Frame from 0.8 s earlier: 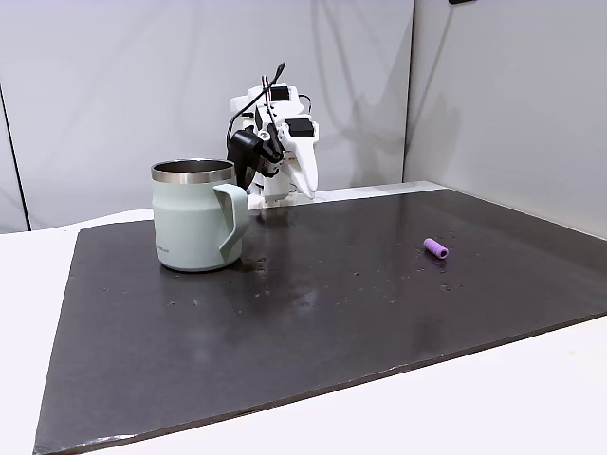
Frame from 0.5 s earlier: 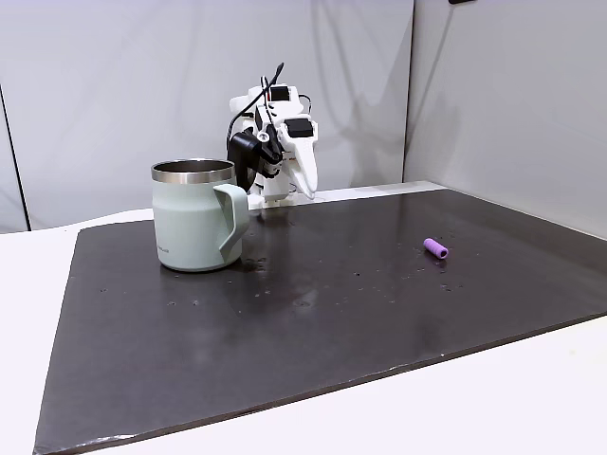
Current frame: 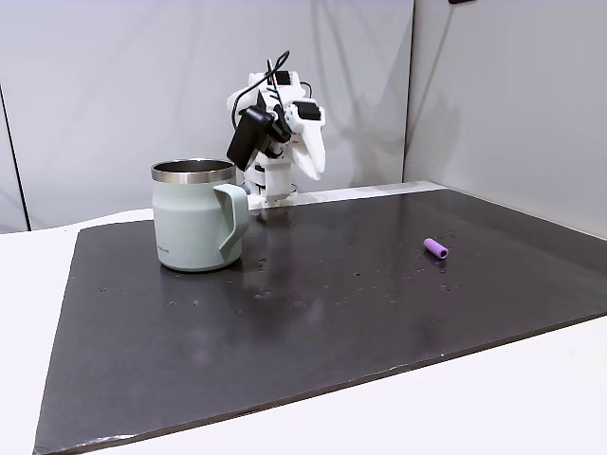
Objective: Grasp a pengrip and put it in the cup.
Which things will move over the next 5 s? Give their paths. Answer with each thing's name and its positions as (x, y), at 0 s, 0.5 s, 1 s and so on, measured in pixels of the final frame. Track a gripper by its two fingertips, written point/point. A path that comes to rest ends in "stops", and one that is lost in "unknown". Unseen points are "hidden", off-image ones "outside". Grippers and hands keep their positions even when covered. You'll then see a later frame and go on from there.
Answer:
purple pen grip: (435, 248) (435, 248) (435, 248) (435, 248) (435, 248) (435, 248) (428, 249) (423, 251) (406, 191) (334, 103) (245, 86)
white robot gripper: (317, 179)/(322, 173) (339, 158)/(358, 150) (362, 147)/(394, 139) (384, 161)/(429, 153) (406, 211)/(451, 204) (412, 245)/(456, 240) (411, 254)/(442, 251) (412, 255)/(432, 254) (398, 198)/(416, 195) (327, 110)/(345, 107) (240, 91)/(255, 90)

